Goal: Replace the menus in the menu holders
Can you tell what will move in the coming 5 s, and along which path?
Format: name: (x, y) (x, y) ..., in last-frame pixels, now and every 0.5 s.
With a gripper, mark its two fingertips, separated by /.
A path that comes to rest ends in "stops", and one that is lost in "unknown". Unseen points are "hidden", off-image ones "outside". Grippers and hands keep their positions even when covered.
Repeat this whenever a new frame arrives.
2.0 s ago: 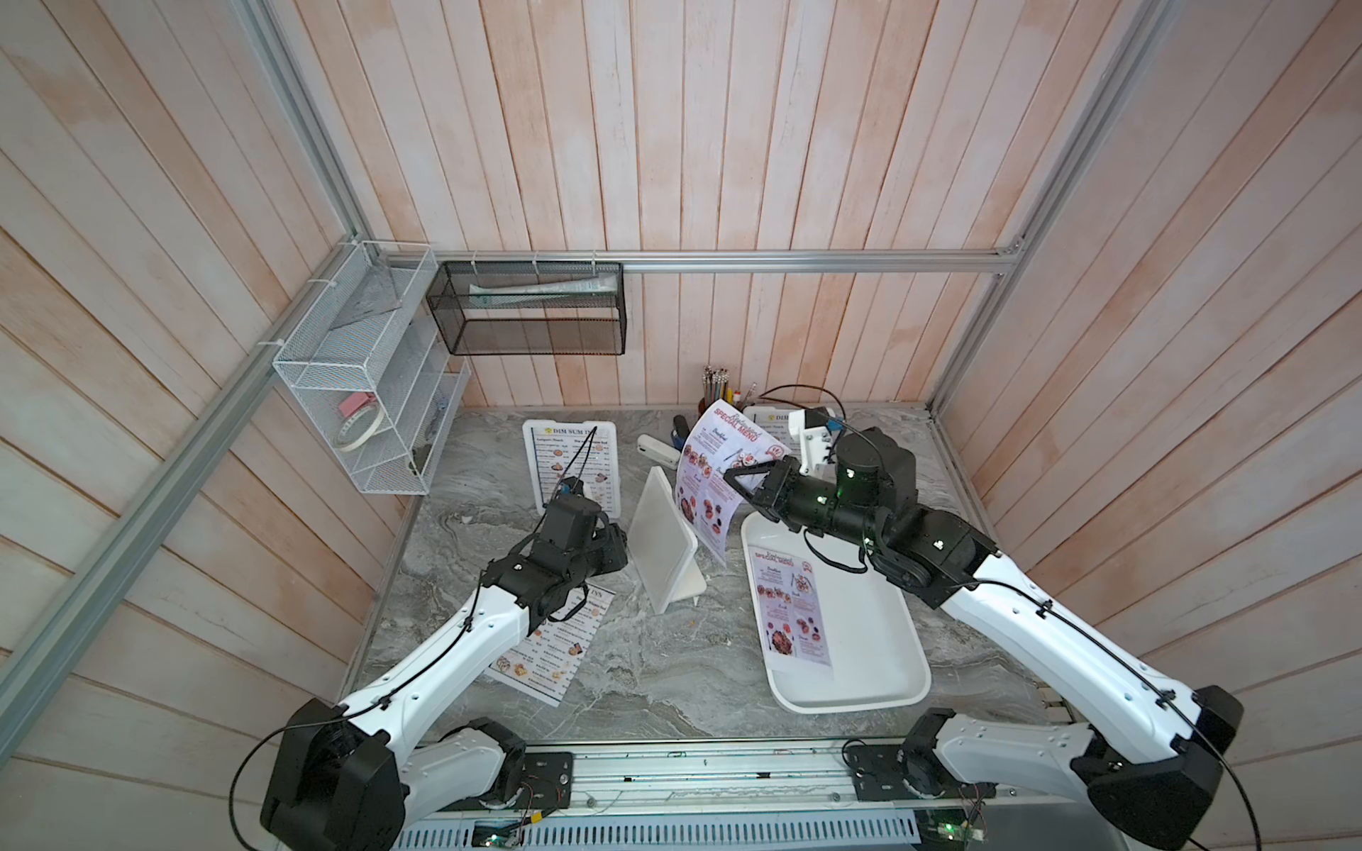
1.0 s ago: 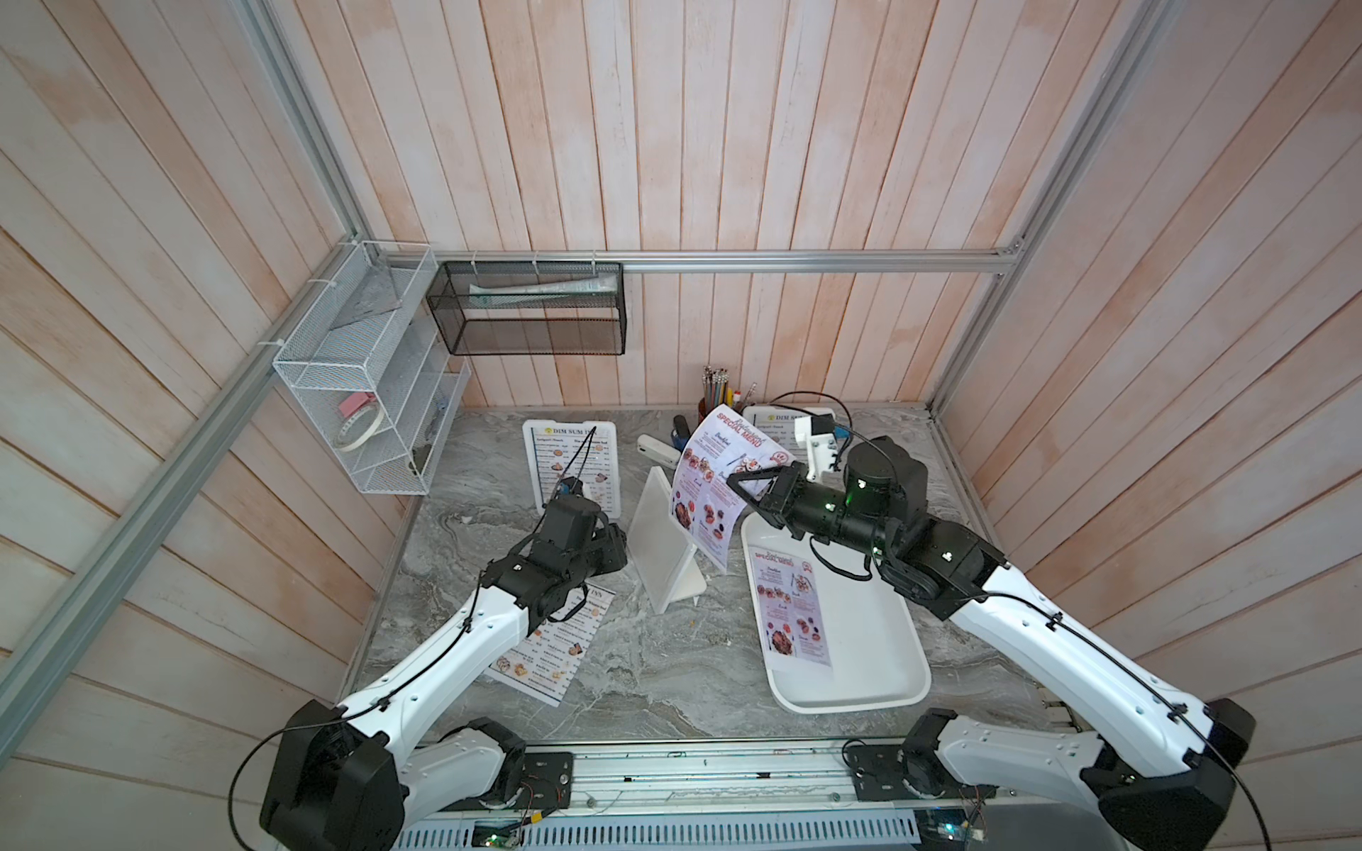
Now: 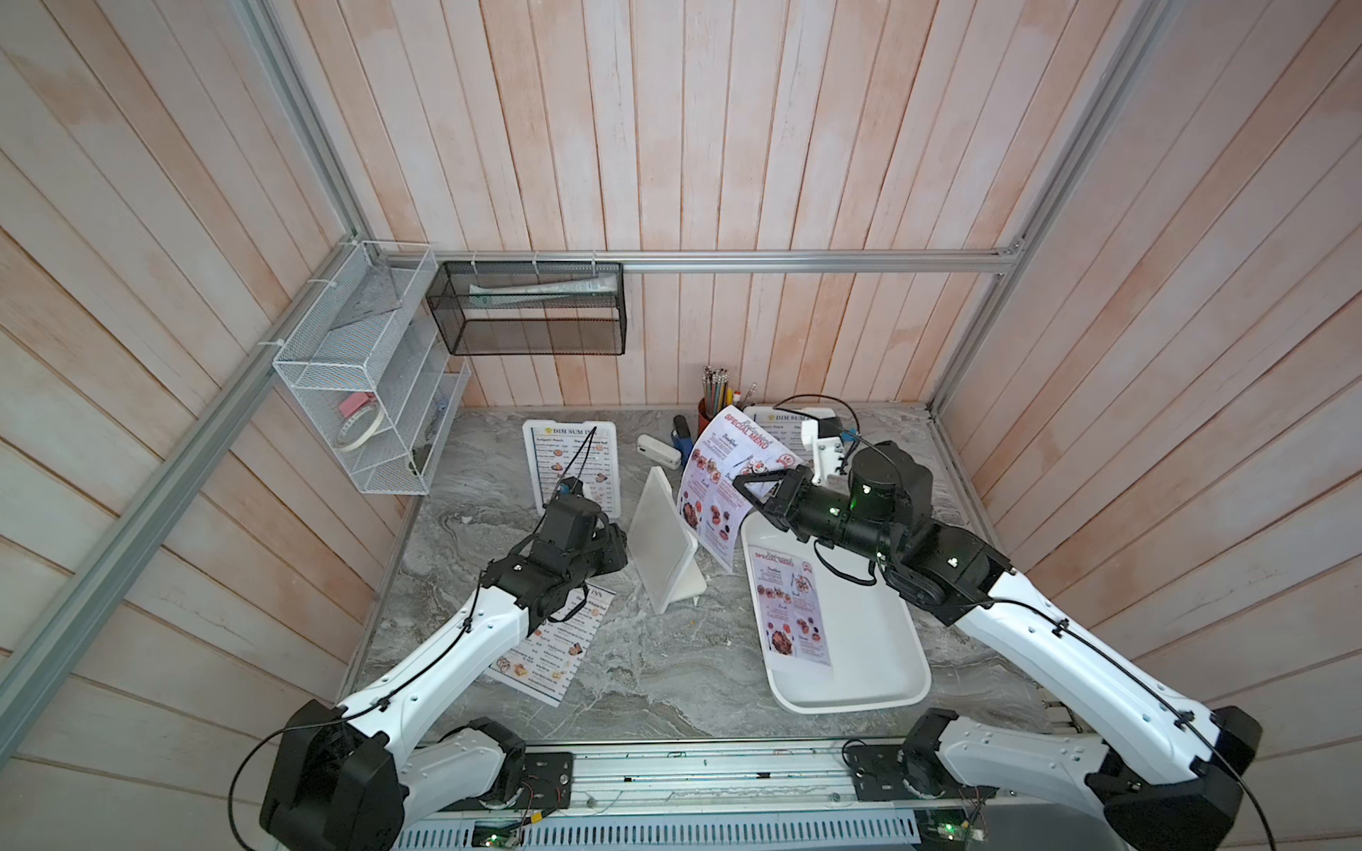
pink special menu sheet: (728, 479) (730, 478) (731, 477) (731, 477) (729, 480) (729, 480) (728, 481) (721, 482) (711, 479) (703, 463) (695, 451)
robot's left gripper: (597, 543)/(624, 537) (597, 543)/(624, 537) (599, 544)/(625, 537) (599, 544)/(626, 537) (599, 544)/(626, 538) (600, 544)/(627, 538) (601, 543)/(628, 537) (603, 539)/(630, 534) (606, 530)/(633, 525) (605, 526)/(633, 521) (605, 514)/(633, 510)
robot's right gripper: (736, 481)/(736, 481) (737, 480)/(737, 480) (740, 481)/(740, 481) (741, 481)/(741, 481) (738, 483)/(738, 483) (736, 483)/(736, 483) (740, 479)/(741, 479) (737, 481)/(737, 481) (723, 474)/(723, 474) (712, 462)/(712, 462) (707, 453)/(707, 453)

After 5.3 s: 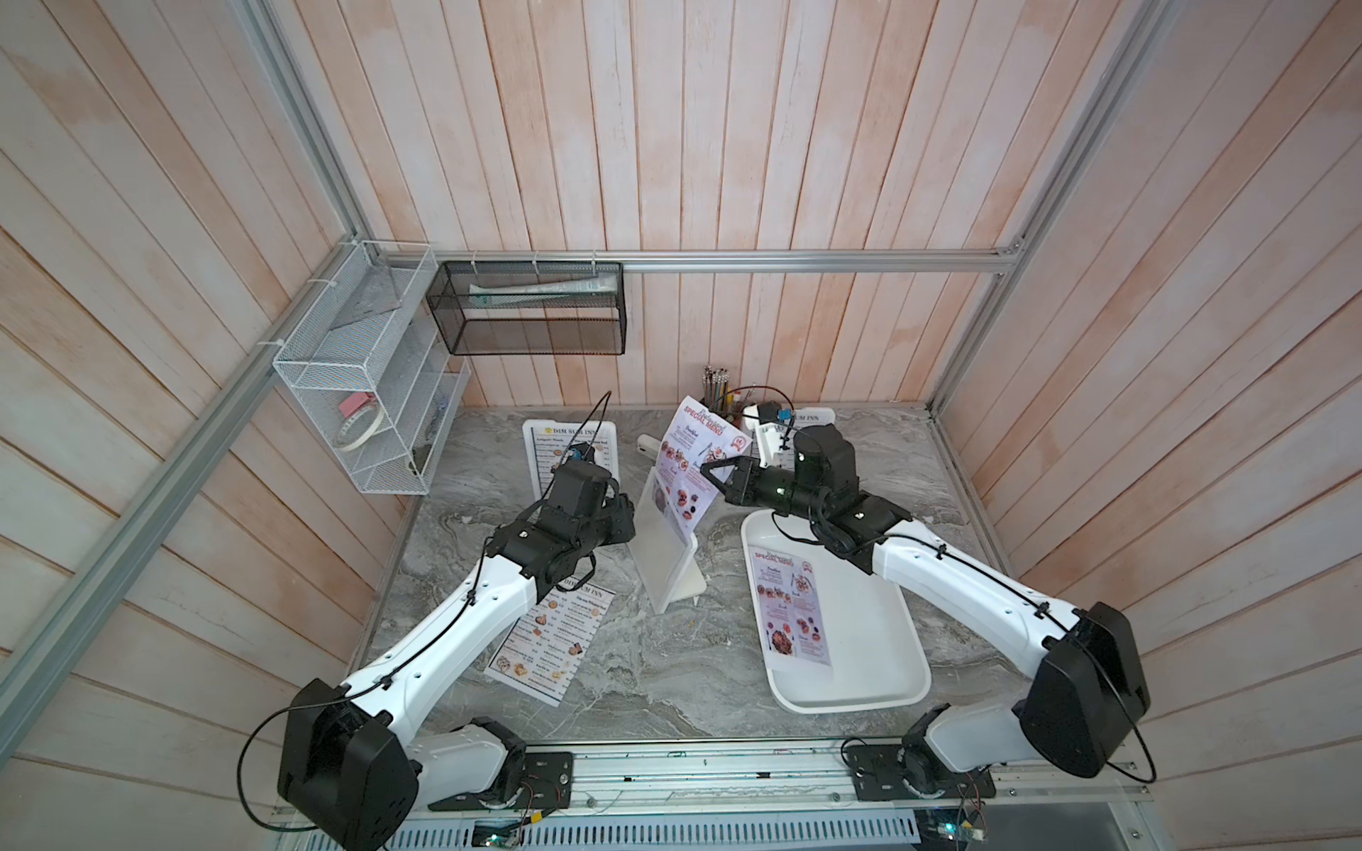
pink special menu sheet: (694, 462) (695, 463) (696, 465) (696, 469) (696, 470) (693, 478) (687, 492) (678, 502) (673, 511) (669, 524) (665, 532)
robot's left gripper: (604, 512)/(632, 508) (602, 511)/(630, 507) (604, 510)/(632, 505) (604, 509)/(631, 504) (603, 508)/(631, 503) (602, 510)/(630, 505) (605, 508)/(632, 503) (605, 510)/(632, 505) (605, 507)/(639, 501) (634, 472)/(677, 466) (647, 471)/(695, 466)
robot's right gripper: (702, 468)/(702, 468) (698, 475)/(698, 475) (698, 484)/(698, 484) (701, 478)/(702, 478) (703, 481)/(703, 481) (695, 486)/(699, 486) (686, 502)/(692, 502) (694, 493)/(705, 492) (683, 506)/(688, 505) stops

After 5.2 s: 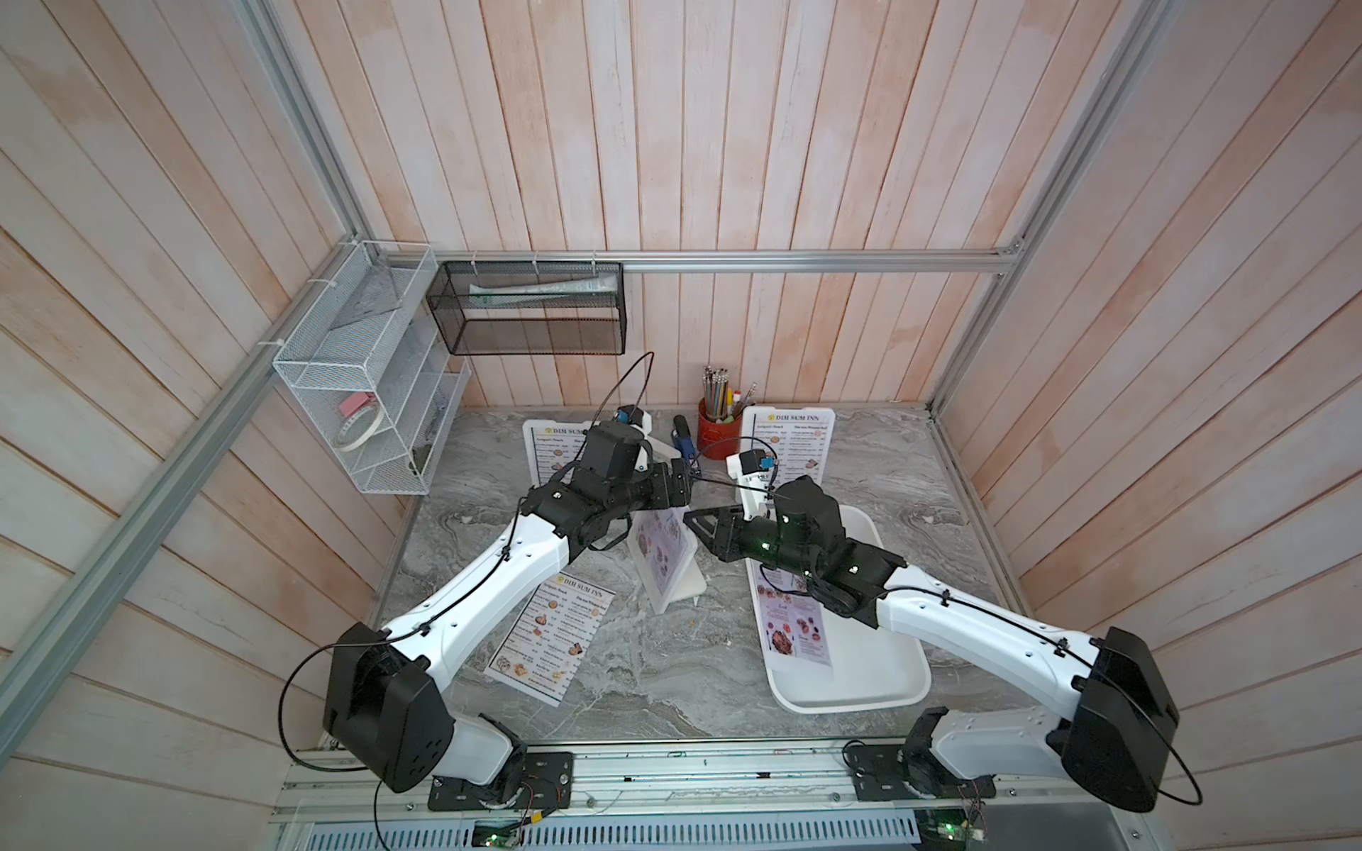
pink special menu sheet: (664, 534) (664, 538) (666, 538) (667, 538) (666, 538) (663, 538) (660, 539) (657, 540) (654, 540) (636, 517) (597, 503)
clear menu holder with white base: (666, 540) (666, 540) (668, 540) (669, 540) (668, 541) (665, 542) (662, 543) (659, 543) (656, 543) (637, 519) (597, 505)
robot's left gripper: (645, 477)/(693, 474) (640, 495)/(686, 494) (644, 507)/(690, 508) (646, 515)/(691, 517) (647, 518)/(692, 521) (607, 483)/(655, 476) (569, 546)/(616, 531) (559, 574)/(606, 557) (557, 566)/(603, 550) (566, 567)/(610, 549) (571, 638)/(609, 616)
robot's right gripper: (685, 516)/(694, 515) (690, 515)/(699, 514) (704, 501)/(713, 501) (705, 502)/(714, 502) (706, 502)/(715, 501) (695, 512)/(709, 509) (673, 527)/(691, 522) (674, 536)/(687, 533) (680, 530)/(684, 529) (669, 526)/(673, 523) (626, 498)/(629, 495)

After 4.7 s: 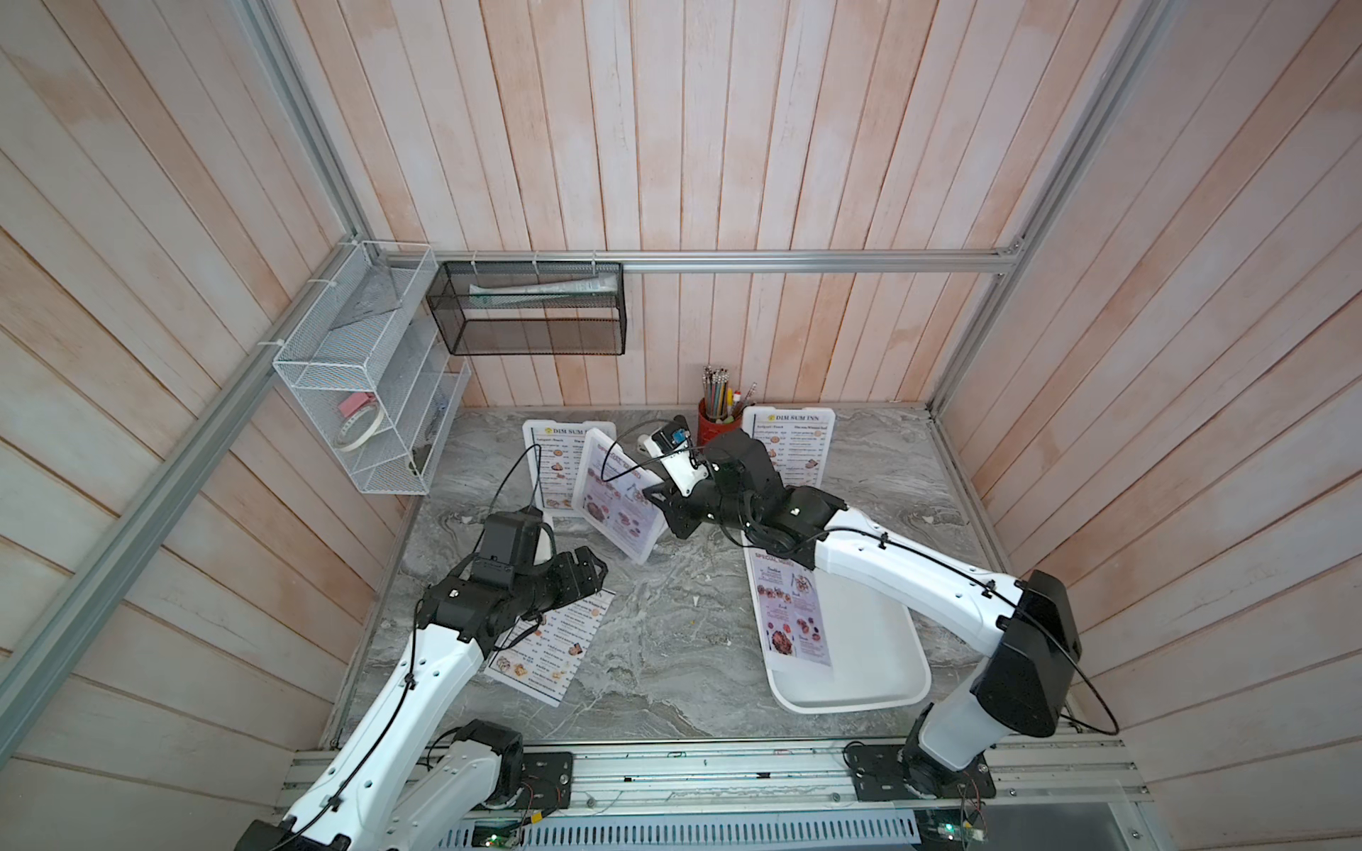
pink special menu sheet: (619, 496) (577, 508) (555, 521) (544, 517) (543, 517) (541, 517) (526, 517) (504, 520) (493, 521) stops
clear menu holder with white base: (619, 498) (577, 511) (555, 523) (546, 520) (545, 519) (541, 519) (526, 519) (504, 521) (493, 521) stops
robot's left gripper: (563, 588)/(606, 570) (591, 651)/(628, 631) (596, 644)/(630, 619) (593, 639)/(627, 615) (597, 613)/(630, 591) (624, 557)/(655, 541) (602, 534)/(634, 520) (575, 526)/(608, 510) (567, 535)/(600, 520) (572, 508)/(604, 501) (544, 520)/(577, 513)
robot's right gripper: (645, 492)/(648, 489) (602, 497)/(604, 494) (578, 507)/(580, 503) (564, 501)/(567, 492) (554, 485)/(561, 464) (633, 386)/(653, 370) (649, 413)/(670, 400) (651, 412)/(672, 400) (645, 410)/(666, 398) (659, 419)/(680, 409) (657, 418)/(677, 409)

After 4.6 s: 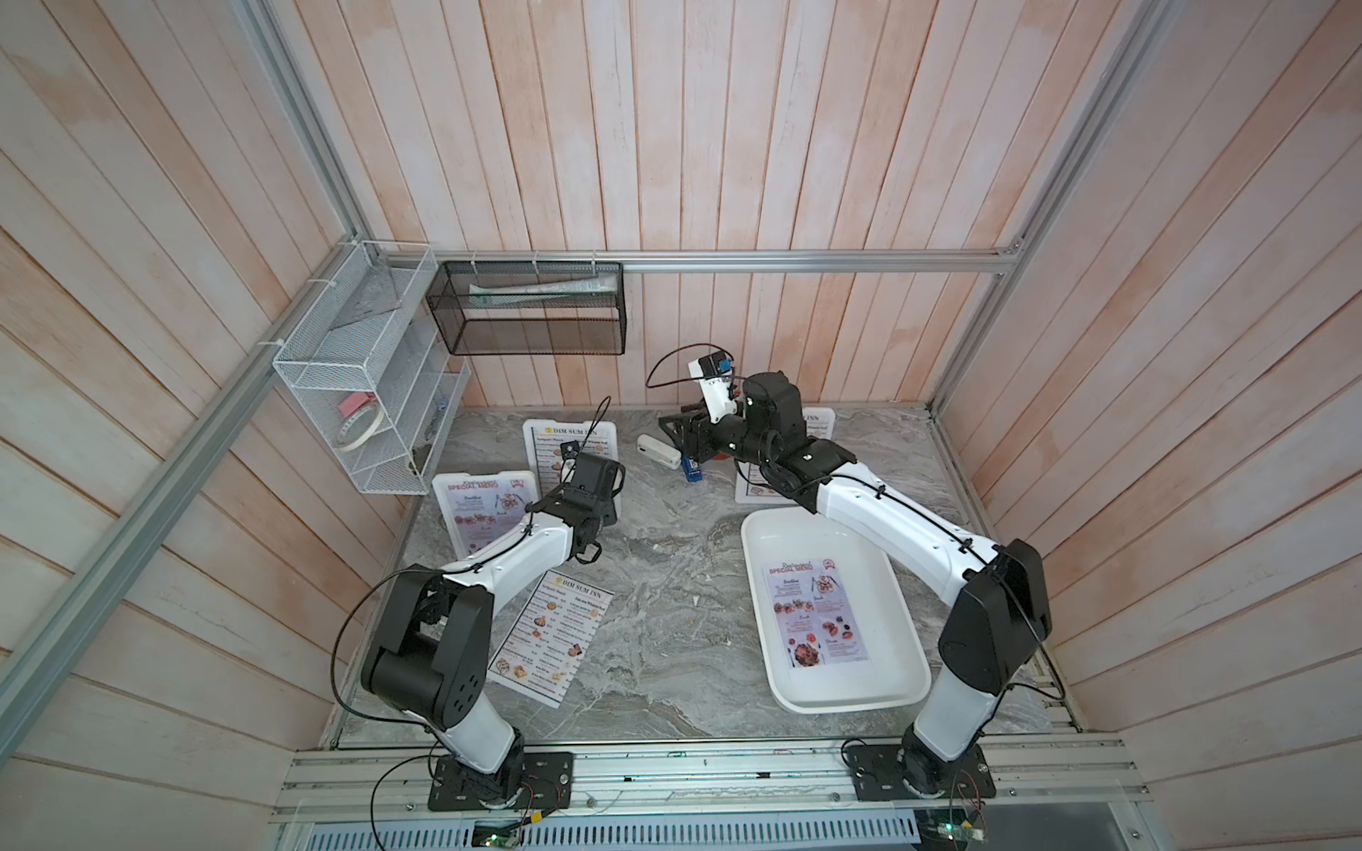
pink special menu sheet: (487, 521) (481, 520) (475, 520) (464, 522) (453, 525) (449, 526) stops
clear menu holder with white base: (487, 521) (481, 520) (475, 520) (464, 522) (453, 525) (449, 526) stops
robot's left gripper: (566, 506)/(599, 499) (541, 520)/(574, 514) (556, 511)/(590, 508) (530, 507)/(565, 505) (510, 520)/(546, 516) (505, 519)/(541, 514) (505, 512)/(541, 506) (551, 503)/(589, 493) (557, 561)/(593, 548) (550, 568)/(587, 552) (549, 570)/(586, 554)
robot's right gripper: (659, 421)/(680, 412) (656, 418)/(677, 408) (656, 419)/(676, 410) (658, 429)/(678, 420) (658, 428)/(678, 419) (664, 431)/(684, 421) (667, 435)/(687, 425) (647, 456)/(666, 446) (607, 454)/(624, 443) (595, 456)/(606, 448) (592, 461)/(595, 458)

